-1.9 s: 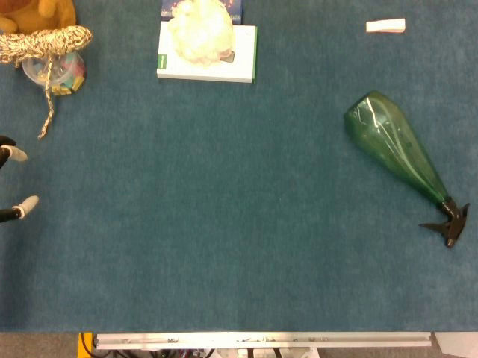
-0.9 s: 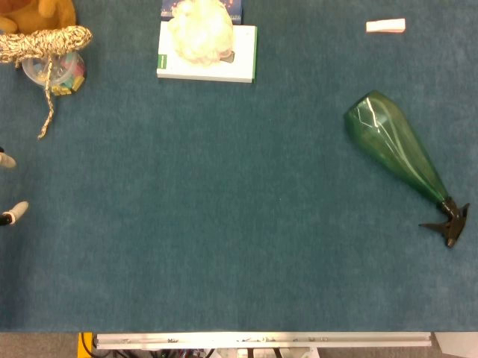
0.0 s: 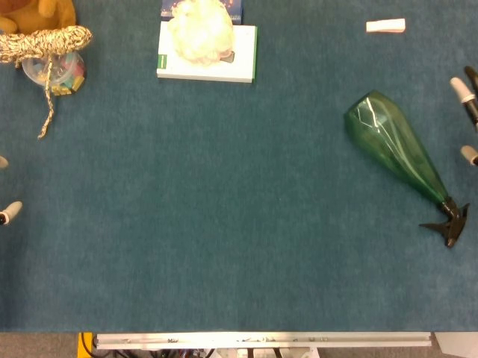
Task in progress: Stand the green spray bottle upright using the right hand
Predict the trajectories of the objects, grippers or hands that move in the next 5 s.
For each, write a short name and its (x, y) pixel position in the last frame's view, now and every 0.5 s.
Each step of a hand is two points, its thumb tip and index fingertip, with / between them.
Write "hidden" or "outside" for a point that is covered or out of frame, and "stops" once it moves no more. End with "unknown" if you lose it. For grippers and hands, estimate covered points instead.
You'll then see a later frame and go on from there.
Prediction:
green spray bottle: (402, 157) (402, 157) (402, 157) (391, 161) (373, 167) (360, 170) (350, 172) stops
left robot hand: (21, 203)/(7, 165) (19, 202)/(5, 165) (14, 200)/(1, 163) (7, 197)/(0, 160) (2, 196)/(0, 158) outside outside outside outside outside outside
right robot hand: (463, 148)/(453, 79) (455, 153)/(439, 87) (441, 163)/(419, 103) (426, 172)/(402, 114) (406, 182)/(384, 124) (386, 190)/(366, 131) (372, 198)/(353, 140) (364, 204)/(345, 145) (387, 208)/(366, 148) (416, 165)/(384, 117) (393, 116)/(358, 82)

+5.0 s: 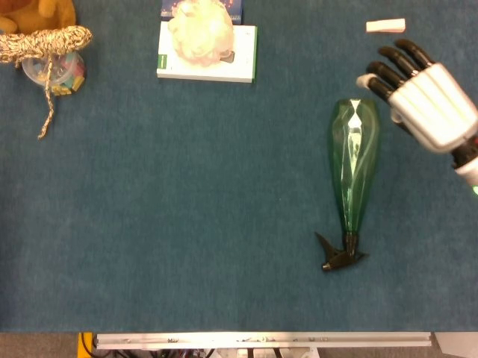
green spray bottle: (353, 175) (353, 175) (353, 175) (353, 175) (353, 175) (355, 176) (363, 183) (369, 187) stops
right robot hand: (393, 116)/(358, 82) (371, 107)/(347, 87) (357, 109)/(339, 95) (344, 105)/(329, 95) (346, 111)/(332, 102) (367, 114)/(353, 105) (387, 127)/(371, 116) (409, 135)/(393, 124) (419, 135)/(395, 114) (404, 181)/(359, 139) (387, 200)/(339, 163)

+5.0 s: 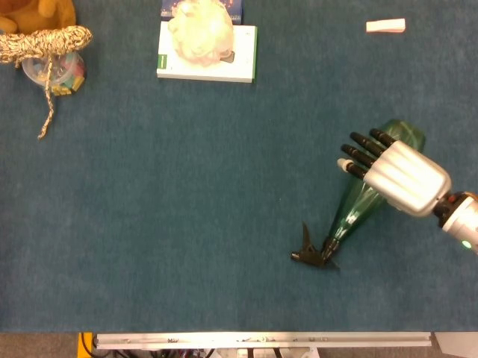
green spray bottle: (370, 186) (370, 186) (370, 186) (370, 186) (368, 185) (370, 186) (373, 185) (381, 174) (392, 148) (383, 135) (385, 127)
right robot hand: (387, 200)/(339, 163) (381, 197)/(338, 165) (380, 196)/(341, 169) (376, 197)/(340, 173) (372, 198)/(339, 177) (371, 200)/(340, 180) (372, 200)/(341, 180) (384, 190)/(351, 166) (396, 170)/(372, 131) (379, 161)/(370, 112) (382, 157)/(380, 104)

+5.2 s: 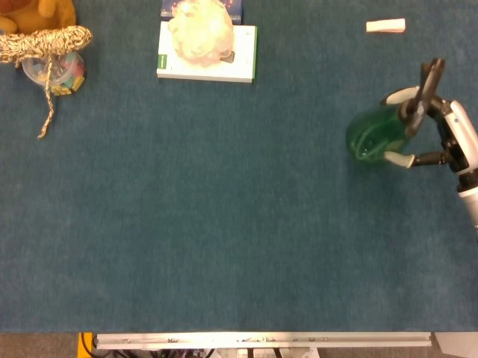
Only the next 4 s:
green spray bottle: (387, 125) (388, 127) (385, 131) (390, 137) (395, 139) stops
right robot hand: (385, 155)/(386, 101) (384, 153)/(387, 104) (382, 157)/(384, 109) (388, 166)/(386, 116) (394, 170)/(401, 98) (411, 170)/(431, 83) outside outside outside

